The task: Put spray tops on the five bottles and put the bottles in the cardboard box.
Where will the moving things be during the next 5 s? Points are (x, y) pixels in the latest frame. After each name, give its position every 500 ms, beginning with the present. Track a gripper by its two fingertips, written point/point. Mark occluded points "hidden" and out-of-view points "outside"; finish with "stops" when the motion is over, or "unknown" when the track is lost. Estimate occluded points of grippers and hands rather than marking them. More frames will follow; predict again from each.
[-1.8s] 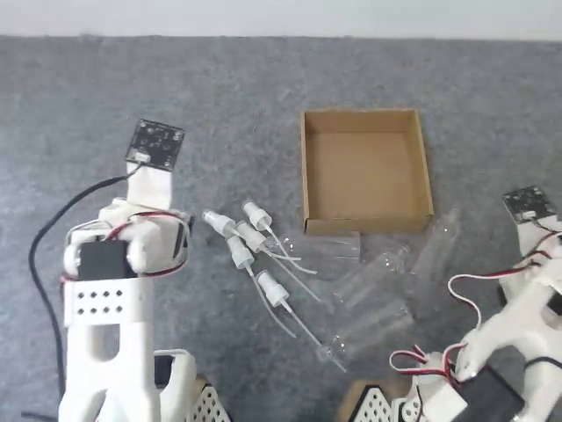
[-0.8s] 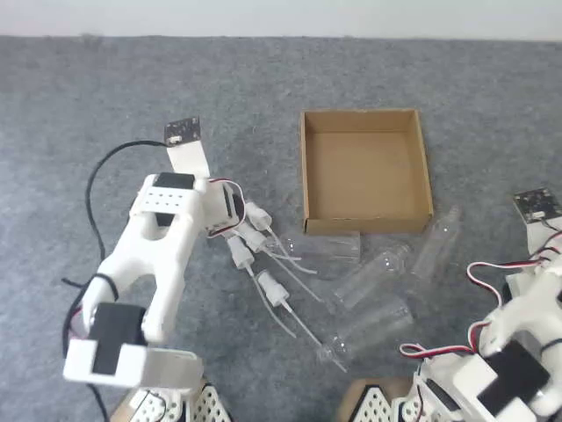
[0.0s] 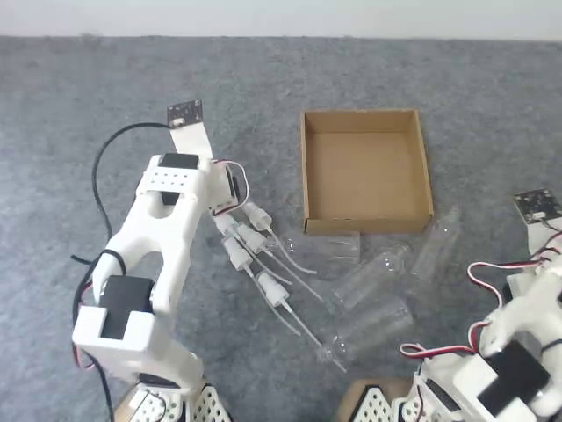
white spray top with tube: (232, 231) (227, 229) (222, 227) (207, 223) (178, 250) (182, 256) hidden hidden hidden hidden hidden
left gripper: (206, 217)/(225, 208) (208, 212)/(224, 206) (210, 207)/(223, 204) (200, 200)/(213, 200) (178, 226)/(191, 230) (181, 229)/(194, 233) (177, 234)/(191, 238) (169, 238)/(182, 241) (160, 242)/(174, 245) (158, 249)/(172, 251) (160, 254)/(174, 255)
right gripper: (518, 295)/(532, 290) (520, 297)/(535, 292) (521, 299)/(537, 294) (521, 298)/(537, 294) (519, 295)/(537, 291) (516, 294)/(539, 290) (515, 295)/(539, 291) (515, 295)/(540, 292) (515, 296)/(540, 293) (511, 295)/(541, 290) (505, 294)/(539, 286)

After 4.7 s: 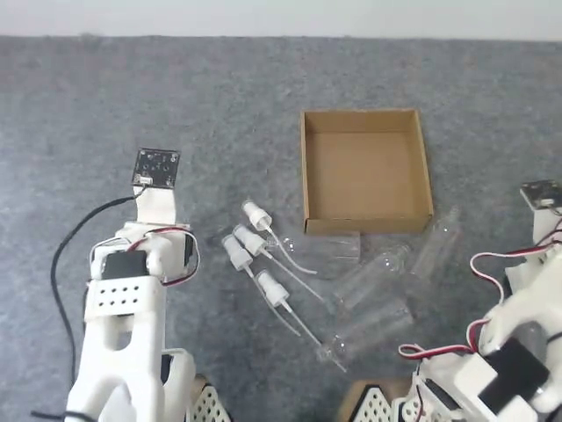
white spray top with tube: hidden hidden hidden hidden (134, 215) (112, 163) (107, 151) (139, 120) (154, 126) (171, 129) (180, 142)
left gripper: (160, 253)/(174, 255) (161, 254)/(175, 256) (161, 255)/(175, 257) (148, 223)/(163, 225) (120, 158)/(140, 158) (93, 126)/(124, 123) (84, 116)/(119, 107) (113, 86)/(144, 76) (129, 89)/(159, 80) (151, 92)/(179, 84) (162, 107)/(188, 100)
right gripper: (509, 294)/(542, 288) (501, 294)/(537, 285) (493, 295)/(531, 283) (410, 257)/(446, 245) (289, 243)/(319, 219) (278, 248)/(306, 222) (233, 237)/(263, 213) (212, 258)/(244, 230) (214, 260)/(246, 232) (214, 260)/(246, 232) (218, 264)/(250, 236)

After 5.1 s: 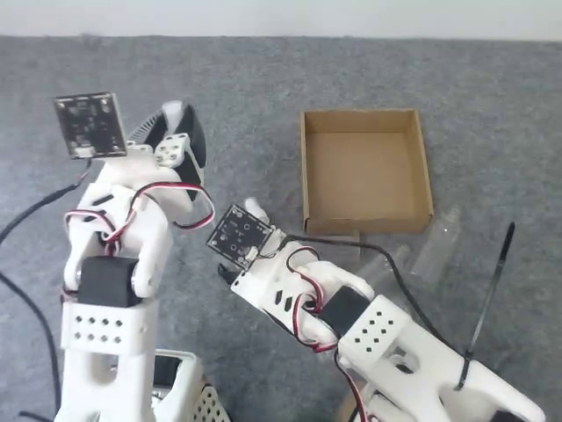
white spray top with tube: (182, 145) (219, 172) (226, 191) (232, 209) (232, 212) (233, 213) (243, 203) (248, 199) (248, 199) (258, 194) (287, 145)
clear plastic bottle: hidden (249, 255) (250, 254) (251, 254) (251, 254) (251, 254) (259, 245) (263, 240) (263, 240) (271, 234) (297, 188)
left gripper: (163, 111)/(190, 104) (201, 145)/(228, 141) (206, 153)/(236, 154) (199, 156)/(234, 157) (181, 146)/(216, 144) (194, 152)/(215, 152) (196, 157)/(214, 158) (204, 158)/(223, 159) (219, 157)/(238, 158) (223, 159)/(242, 162) (227, 167)/(245, 170)
right gripper: (220, 266)/(251, 237) (220, 256)/(258, 230) (222, 251)/(261, 228) (221, 246)/(262, 225) (221, 245)/(262, 225) (221, 246)/(262, 226) (231, 234)/(271, 217) (237, 229)/(276, 213) (237, 229)/(277, 213) (243, 222)/(284, 206) (266, 171)/(309, 155)

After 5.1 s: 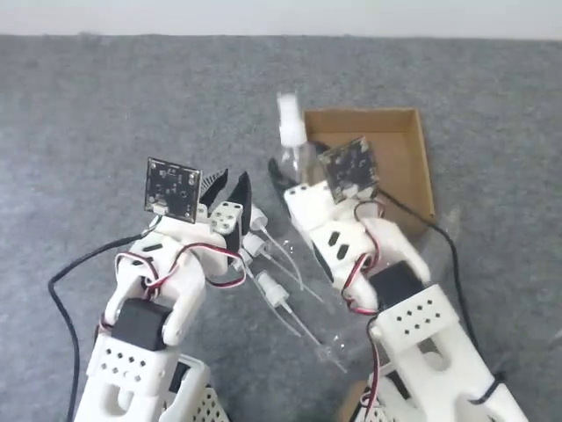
white spray top with tube: (293, 133) (286, 114) (279, 95) (301, 122) (326, 82) (330, 74) (331, 81) (332, 89) (331, 95) stops
clear plastic bottle: (303, 177) (296, 160) (290, 142) (301, 164) (324, 122) (326, 107) (327, 115) (328, 123) (328, 130) stops
left gripper: (227, 169)/(246, 171) (244, 175)/(271, 187) (260, 180)/(297, 203) (261, 180)/(298, 203) (261, 183)/(299, 197) (241, 181)/(248, 178) (235, 174)/(241, 173) (228, 168)/(234, 168) (225, 164)/(230, 164) stops
right gripper: (271, 159)/(314, 142) (266, 145)/(310, 128) (260, 131)/(306, 114) (271, 145)/(320, 130) (296, 98)/(342, 87) (305, 84)/(343, 77) (307, 93)/(344, 86) (309, 101)/(345, 95) (308, 107)/(343, 102) (308, 108)/(343, 102) (307, 112)/(343, 106)

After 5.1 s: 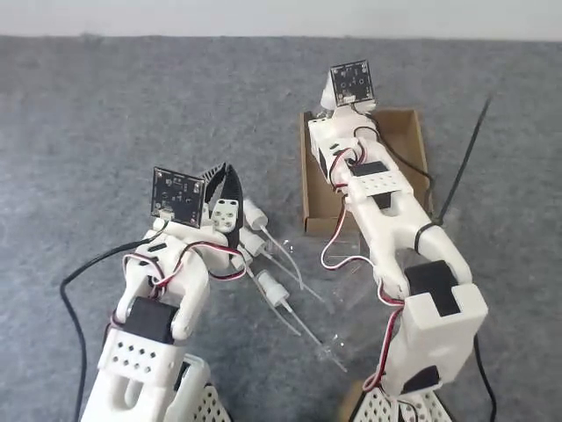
right gripper: (307, 113)/(343, 106) (307, 113)/(343, 106) (306, 113)/(347, 106) (305, 111)/(348, 104) (305, 86)/(352, 81) (313, 70)/(363, 66) (329, 107)/(379, 99) (351, 177)/(398, 165) (368, 245)/(410, 229) (365, 300)/(397, 280) (360, 304)/(383, 278)

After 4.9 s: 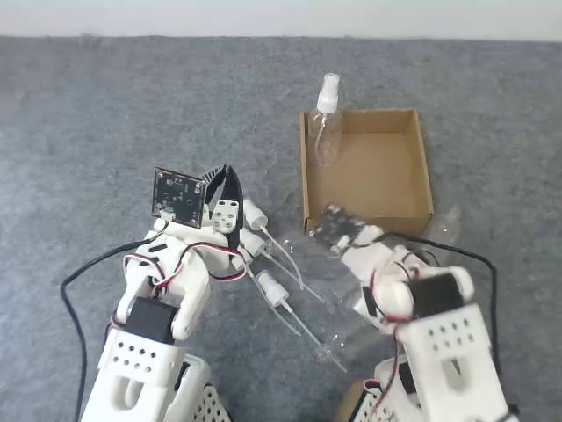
clear plastic bottle: (371, 277) (371, 277) (371, 277) (371, 277) (403, 278) hidden (441, 288) (444, 281) stops
clear plastic bottle: (436, 246) (436, 246) (436, 246) (436, 246) hidden hidden hidden hidden hidden (541, 262) (540, 260)
clear plastic bottle: (369, 330) (369, 330) (369, 330) (369, 330) (377, 343) (385, 338) stops
right gripper: (361, 308)/(383, 280) (355, 289)/(386, 270) (361, 277)/(394, 274) (370, 266)/(405, 282) (409, 266)/(443, 284) (448, 274)/(481, 287) (442, 262)/(477, 260) (458, 254)/(492, 244) (493, 241)/(527, 231) (511, 239)/(545, 229) (500, 248)/(535, 236)

